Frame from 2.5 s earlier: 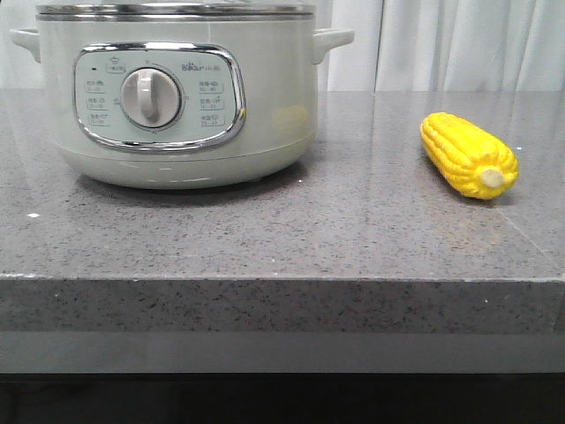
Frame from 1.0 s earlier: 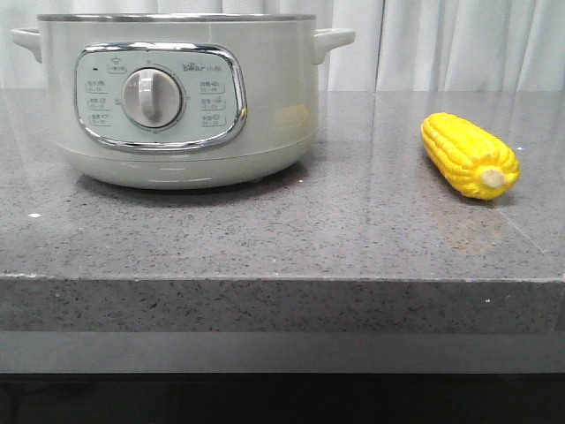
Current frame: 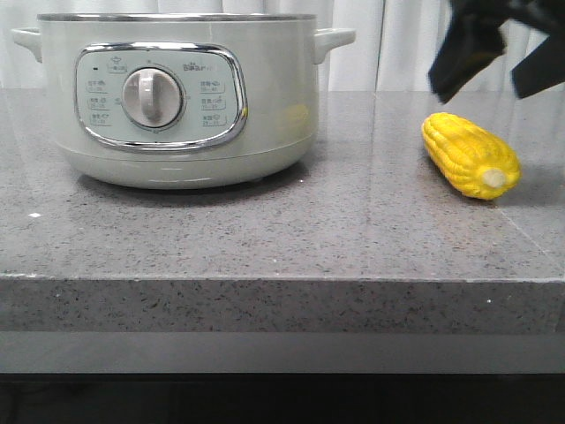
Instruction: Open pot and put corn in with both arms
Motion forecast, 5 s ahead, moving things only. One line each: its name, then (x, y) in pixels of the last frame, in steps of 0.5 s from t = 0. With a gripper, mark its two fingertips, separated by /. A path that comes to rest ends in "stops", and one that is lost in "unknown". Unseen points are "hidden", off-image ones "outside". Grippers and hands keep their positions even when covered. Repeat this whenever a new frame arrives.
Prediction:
yellow corn cob: (469, 155) (466, 155) (364, 87) (235, 1) (192, 12) hidden hidden hidden hidden hidden hidden
right gripper: (440, 100)/(519, 95) (434, 138)/(490, 130) outside outside (159, 18)/(203, 12) outside outside outside outside outside outside

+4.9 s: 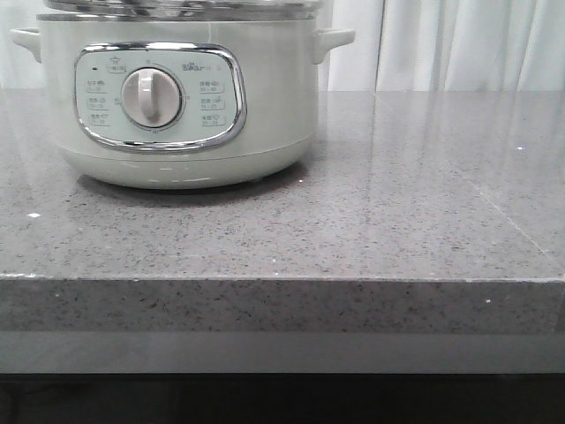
glass pot lid with metal rim: (184, 4) (163, 4) (167, 4) (172, 5) stops

